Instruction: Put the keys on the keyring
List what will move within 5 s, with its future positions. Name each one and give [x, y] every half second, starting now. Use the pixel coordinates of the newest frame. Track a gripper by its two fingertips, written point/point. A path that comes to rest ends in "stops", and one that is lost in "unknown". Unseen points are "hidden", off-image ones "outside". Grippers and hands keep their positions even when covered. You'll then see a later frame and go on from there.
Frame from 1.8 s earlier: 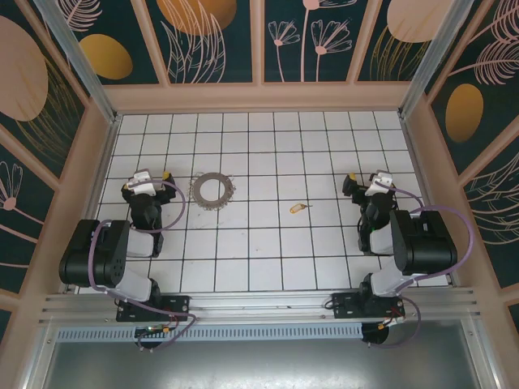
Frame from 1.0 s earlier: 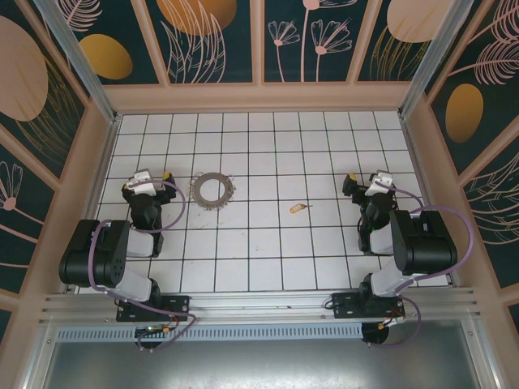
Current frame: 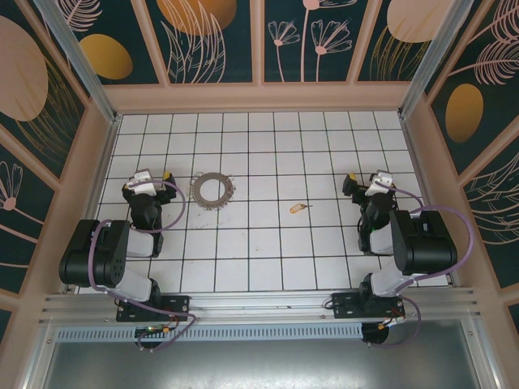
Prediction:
metal disc with keyrings: [212, 190] [212, 190] [212, 190] [212, 190] [215, 199] [219, 208] [222, 215] [224, 218] [227, 221] [229, 223] [231, 223]
robot's left gripper: [135, 180]/[164, 174] [135, 173]/[163, 167] [157, 142]/[183, 137] [203, 161]/[225, 158] [215, 186]/[236, 185] [222, 196]/[243, 197] [231, 226]/[251, 230] [223, 207]/[239, 206] [204, 197]/[217, 193] stops
robot's right gripper: [354, 174]/[382, 180] [354, 170]/[382, 174] [354, 154]/[382, 162] [319, 175]/[344, 180] [311, 170]/[336, 174] [316, 164]/[342, 168] [318, 163]/[343, 165] [284, 187]/[300, 183] [253, 206]/[261, 201] [247, 217]/[251, 213] [250, 217]/[250, 217]

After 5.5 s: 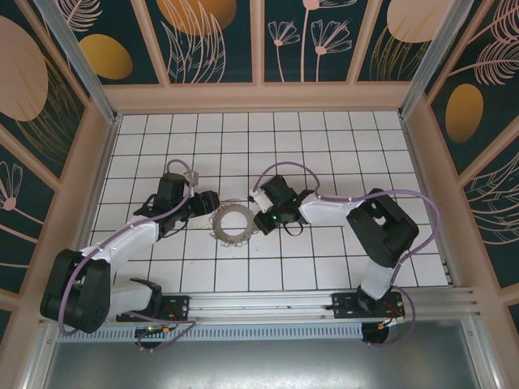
metal disc with keyrings: [234, 224] [234, 224] [235, 225] [235, 225] [235, 225] [235, 225] [235, 225] [236, 225] [238, 222] [241, 217] [244, 211]
robot's left gripper: [204, 202]/[217, 199] [206, 204]/[218, 201] [207, 205]/[219, 202] [208, 204]/[220, 202] [208, 203]/[220, 201] [207, 202]/[219, 201] [207, 202]/[219, 201] [207, 201]/[218, 200] [208, 195]/[217, 194] [219, 178]/[227, 184] [234, 182]/[238, 192]
robot's right gripper: [258, 223]/[258, 223] [253, 221]/[258, 217] [254, 227]/[265, 219] [241, 200]/[250, 195] [241, 206]/[248, 203] [241, 205]/[248, 203] [240, 205]/[245, 203] [241, 203]/[242, 203] [242, 201]/[242, 201] [244, 191]/[244, 191] [253, 188]/[253, 188]

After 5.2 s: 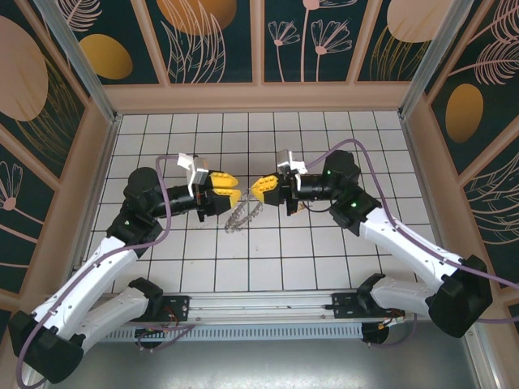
metal disc with keyrings: [246, 209] [247, 210] [247, 211] [251, 212] [254, 209] [257, 206] [255, 216] [257, 219] [260, 217] [258, 217] [258, 211]
robot's left gripper: [238, 182]/[240, 192] [249, 188]/[251, 196] [250, 191]/[251, 192] [250, 191]/[250, 191] [250, 193]/[250, 193] [254, 190]/[254, 190] [254, 200]/[254, 200] [255, 202]/[255, 202] [255, 203]/[255, 203] [254, 203]/[254, 203] [253, 199]/[254, 207]
robot's right gripper: [253, 190]/[253, 190] [253, 190]/[253, 190] [254, 192]/[254, 192] [255, 192]/[255, 192] [259, 192]/[260, 183] [263, 197]/[266, 189] [263, 199]/[266, 191] [259, 207]/[261, 200] [257, 209]/[259, 202] [257, 206]/[258, 202] [257, 203]/[257, 203]

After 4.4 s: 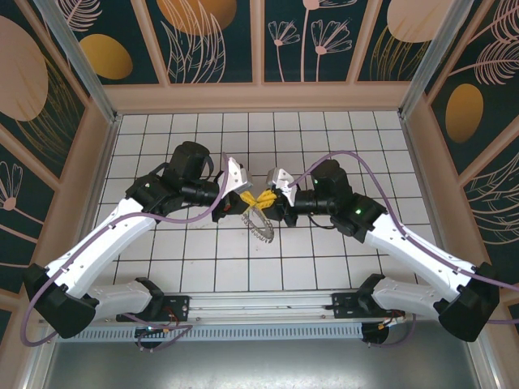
metal disc with keyrings: [258, 218] [256, 211] [263, 212] [270, 213] [270, 215] [267, 218] [266, 219] [266, 218] [266, 218] [265, 217] [269, 214]
robot's left gripper: [254, 203]/[254, 203] [254, 203]/[254, 203] [249, 201]/[251, 210] [256, 193]/[258, 201] [260, 198]/[260, 198] [255, 191]/[257, 200] [256, 195]/[258, 205] [254, 199]/[255, 207] [256, 201]/[257, 206] [260, 202]/[260, 205] [262, 202]/[262, 202]
robot's right gripper: [257, 206]/[258, 202] [257, 204]/[257, 204] [266, 198]/[266, 198] [266, 196]/[266, 196] [266, 195]/[266, 195] [265, 200]/[265, 200] stops

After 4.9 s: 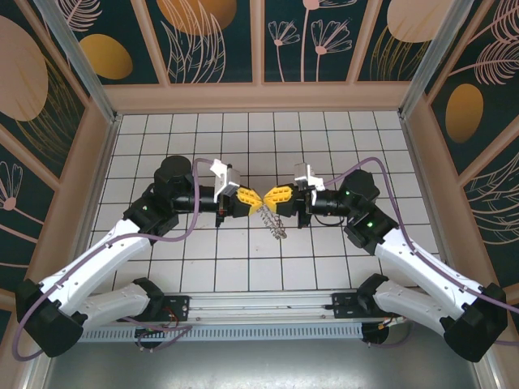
metal disc with keyrings: [269, 214] [270, 215] [261, 216] [263, 218] [264, 220] [264, 218] [265, 218] [264, 221] [264, 220] [262, 216] [258, 216]
robot's right gripper: [265, 199]/[265, 199] [275, 202]/[279, 189] [272, 202]/[276, 193] [263, 207]/[266, 198] [261, 209]/[262, 203] [261, 207]/[261, 207] [267, 205]/[267, 205] [268, 203]/[268, 203] [267, 202]/[267, 202] [263, 202]/[263, 196] [263, 207]/[266, 198]

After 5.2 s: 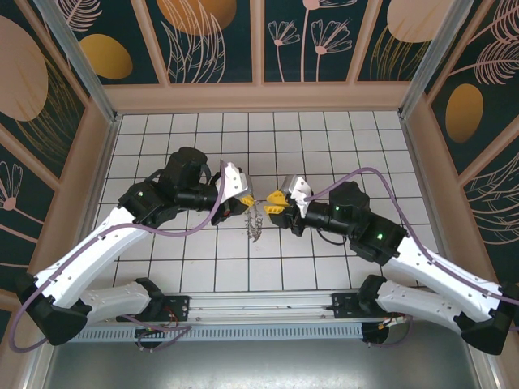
metal disc with keyrings: [255, 217] [259, 221] [255, 224] [257, 227] [251, 228] [251, 229] [260, 220] [257, 218] [255, 220] [257, 222] [262, 218]
robot's right gripper: [265, 208]/[268, 200] [256, 208]/[259, 201] [256, 207]/[256, 207] [264, 206]/[264, 206] [262, 205]/[262, 205] [261, 205]/[261, 205] [260, 207]/[261, 200] [267, 205]/[270, 197] [260, 209]/[262, 203] [256, 207]/[259, 201] [257, 205]/[257, 205]

